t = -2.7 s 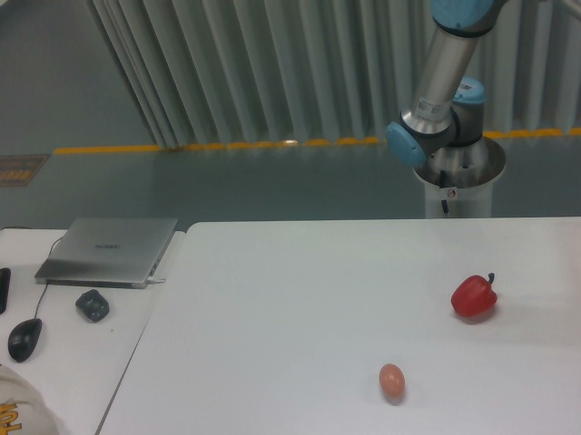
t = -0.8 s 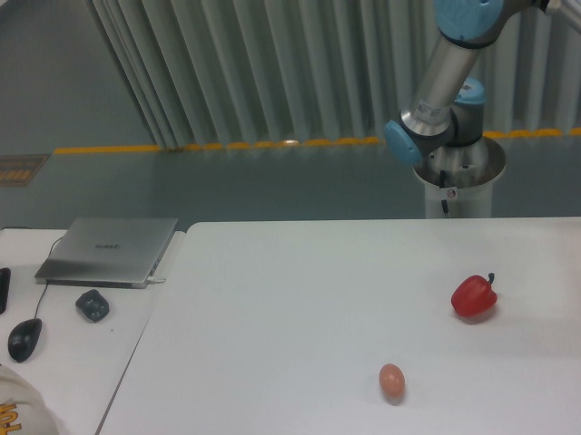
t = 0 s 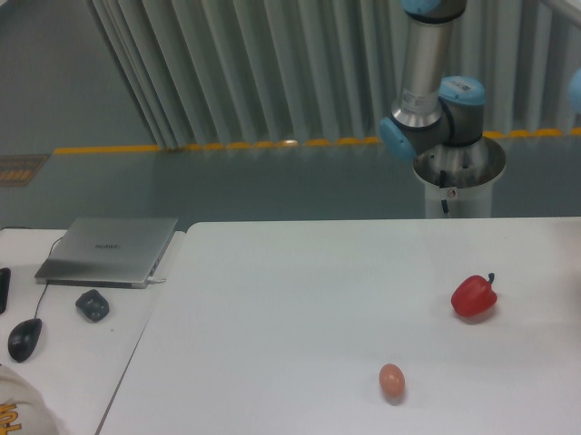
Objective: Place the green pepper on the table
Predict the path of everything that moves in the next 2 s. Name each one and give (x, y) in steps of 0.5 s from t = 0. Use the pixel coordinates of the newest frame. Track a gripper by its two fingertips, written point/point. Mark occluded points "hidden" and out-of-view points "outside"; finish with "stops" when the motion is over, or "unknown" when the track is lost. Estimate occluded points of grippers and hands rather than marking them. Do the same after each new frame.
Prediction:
green bell pepper: hidden (555, 315) (520, 344) (519, 364) (529, 360)
gripper: outside (561, 317)/(544, 305) (527, 347)/(511, 333) (535, 355)/(497, 323) (556, 331)/(516, 302)

